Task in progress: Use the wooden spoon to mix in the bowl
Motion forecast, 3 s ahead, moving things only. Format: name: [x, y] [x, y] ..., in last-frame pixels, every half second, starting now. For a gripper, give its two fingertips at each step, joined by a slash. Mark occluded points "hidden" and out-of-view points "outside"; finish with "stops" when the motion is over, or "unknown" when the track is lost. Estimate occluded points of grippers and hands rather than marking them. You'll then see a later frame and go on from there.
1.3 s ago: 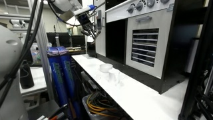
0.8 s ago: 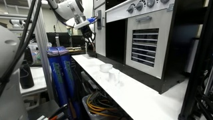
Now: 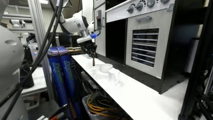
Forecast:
wooden spoon: [94, 60] [94, 62] [94, 65] [94, 67] stops
gripper: [94, 57]/[93, 57] [94, 60]/[93, 60] [94, 62]/[93, 63] [94, 64]/[93, 64] [95, 62]/[90, 64] [93, 57]/[84, 59] [93, 49]/[83, 51]

